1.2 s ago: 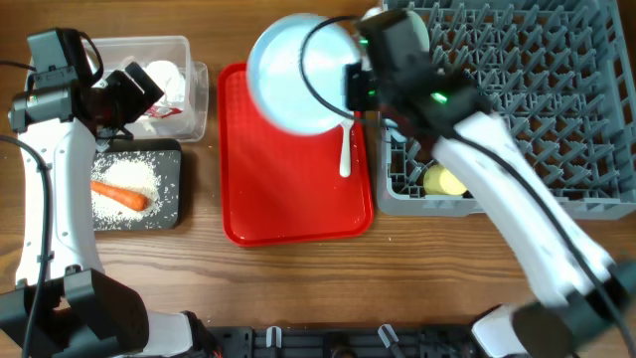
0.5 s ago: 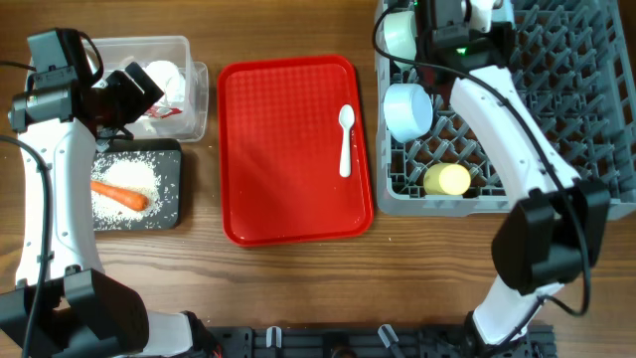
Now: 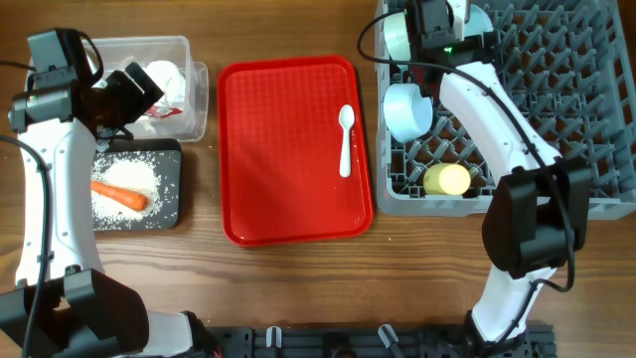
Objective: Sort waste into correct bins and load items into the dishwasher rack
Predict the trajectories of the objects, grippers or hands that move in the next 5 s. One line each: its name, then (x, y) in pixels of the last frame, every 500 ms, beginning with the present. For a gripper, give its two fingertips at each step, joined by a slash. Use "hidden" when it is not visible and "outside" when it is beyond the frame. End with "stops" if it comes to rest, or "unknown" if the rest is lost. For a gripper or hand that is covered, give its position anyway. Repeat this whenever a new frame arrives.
white plastic spoon: (346, 138) (346, 138) (346, 138) (346, 138) (345, 138) (328, 142) (306, 152) (305, 155) (304, 157) (304, 157) (339, 149)
right gripper: (476, 44)/(489, 44) (369, 77)/(374, 99) (301, 109)/(311, 140) (312, 139)/(351, 150) (322, 141)/(354, 148) (315, 146)/(341, 146) (295, 156)/(315, 145) (295, 162)/(314, 149) (296, 167)/(314, 154) (299, 167)/(313, 157) (338, 156)/(346, 149)

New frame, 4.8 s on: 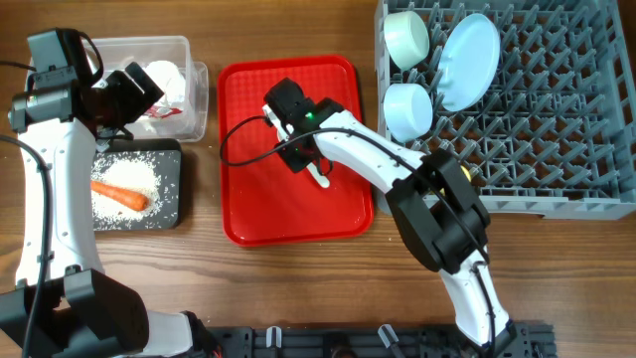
white plastic spoon: (304, 157) (391, 137) (478, 117) (488, 121) (477, 129) (468, 137) stops
left gripper: (133, 66)/(160, 95) (133, 66)/(160, 95) (133, 66)/(160, 95) (133, 66)/(160, 95) (133, 66)/(160, 95) (133, 66)/(160, 95) (133, 66)/(160, 95) (133, 66)/(160, 95) (135, 68)/(162, 98) (139, 93)/(172, 116) (148, 185)/(202, 176)
right gripper: (301, 165)/(311, 158) (393, 143)/(398, 135) (485, 121)/(485, 112) (496, 129)/(496, 112) (486, 145)/(487, 118) (479, 178)/(482, 139) (478, 192)/(505, 170) (474, 174)/(529, 179) (467, 176)/(520, 180) (461, 178)/(514, 181) (461, 178)/(514, 181)

